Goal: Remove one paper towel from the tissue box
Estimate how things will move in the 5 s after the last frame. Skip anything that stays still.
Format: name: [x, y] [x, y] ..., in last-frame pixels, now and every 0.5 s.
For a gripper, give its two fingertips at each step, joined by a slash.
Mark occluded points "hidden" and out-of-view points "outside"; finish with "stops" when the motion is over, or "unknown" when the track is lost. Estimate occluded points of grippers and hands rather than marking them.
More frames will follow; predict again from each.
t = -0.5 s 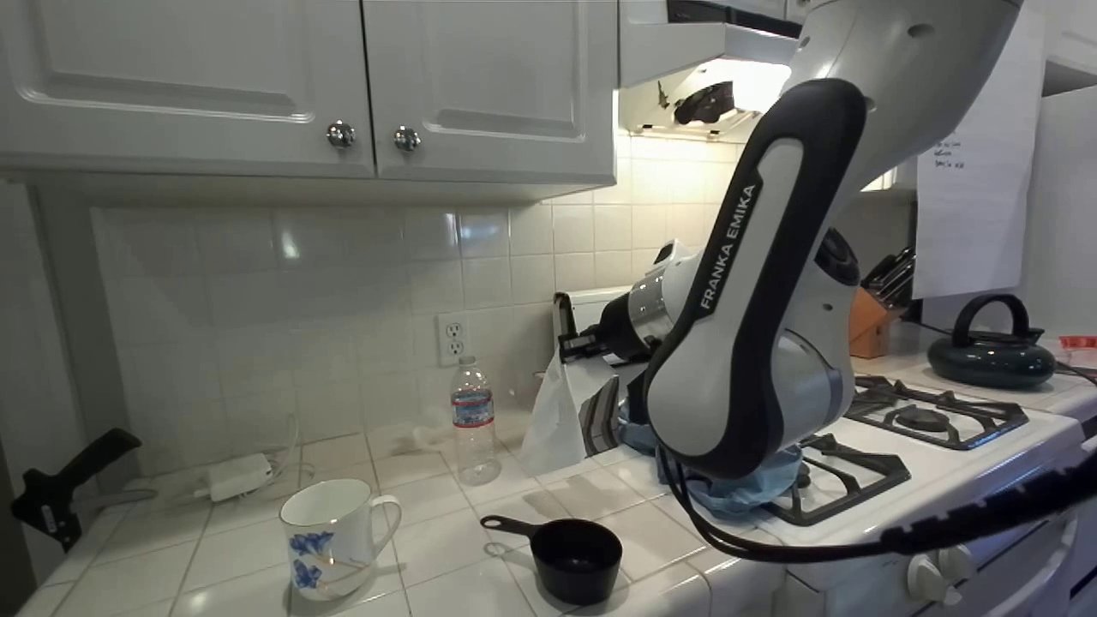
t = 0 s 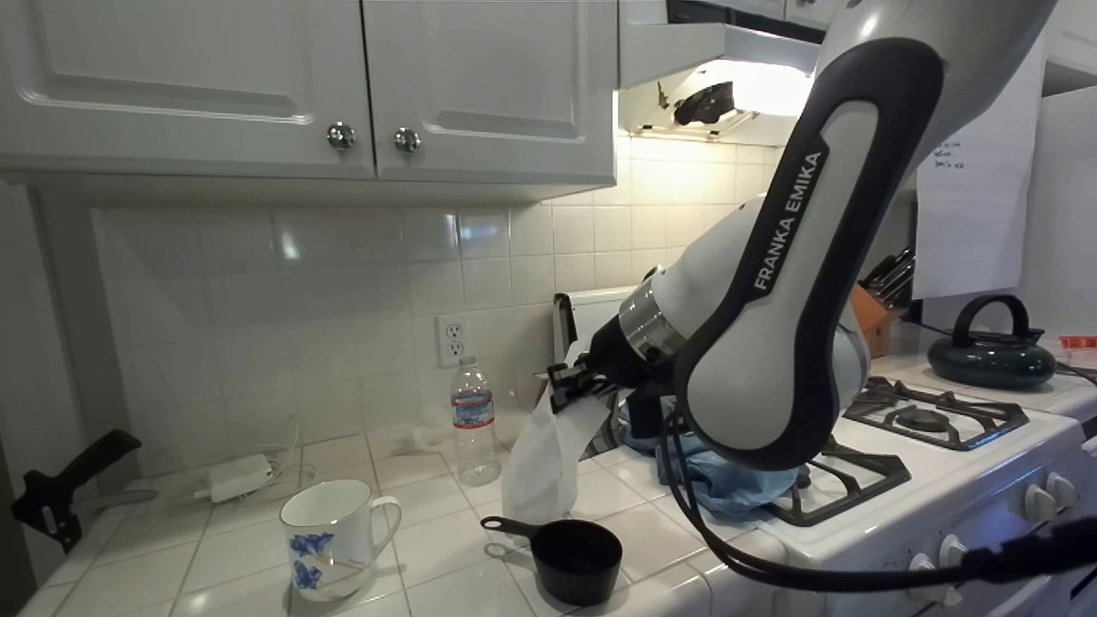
white paper towel: [547, 449] [563, 442] [579, 434] [586, 426] [575, 449] [572, 541] [600, 526] [659, 509] [691, 463] [711, 434] [715, 434]
gripper: [551, 406]/[550, 406] [570, 399]/[569, 399] [592, 381]/[592, 381] [582, 367]/[581, 367] [560, 402]/[559, 402] [535, 530]/[534, 530] [576, 501]/[575, 501] [637, 476]/[636, 476] [695, 396]/[694, 395] [696, 373]/[696, 372] [705, 380]/[704, 380]

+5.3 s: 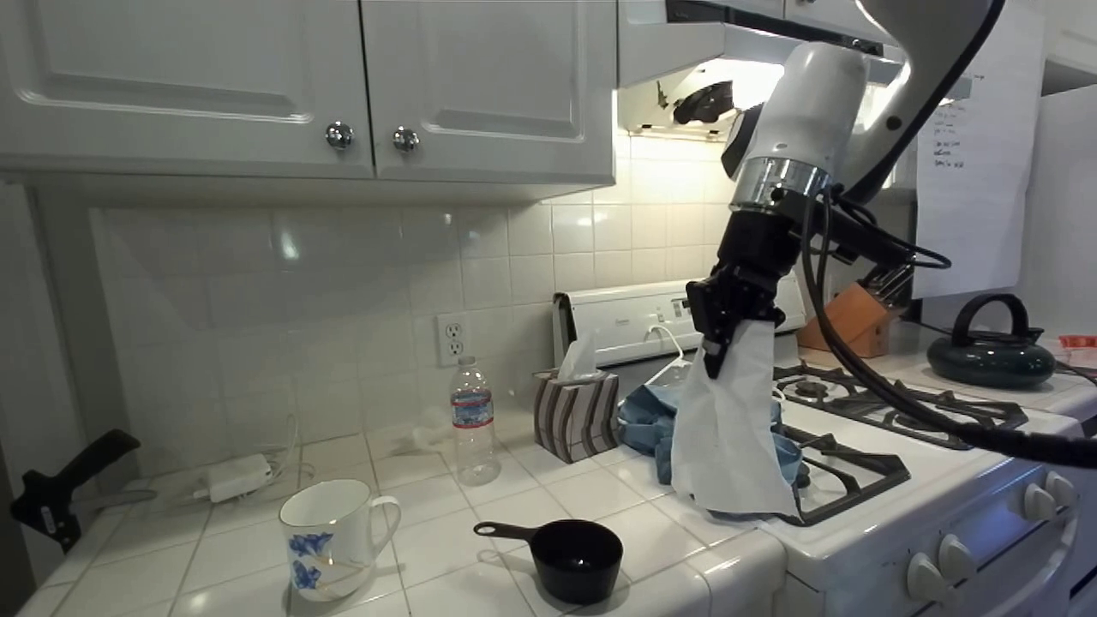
white paper towel: [727, 430] [676, 436] [634, 449] [619, 449] [608, 414] [600, 393] [593, 415] [590, 444] [588, 466] [581, 475] [581, 475]
gripper: [714, 379]/[714, 379] [664, 390]/[664, 390] [621, 413]/[620, 413] [610, 429]/[610, 429] [607, 368]/[607, 369] [593, 357]/[592, 358] [589, 356]/[574, 365] [602, 357]/[567, 366] [596, 388]/[553, 395] [579, 408]/[535, 422] [573, 404]/[528, 418]

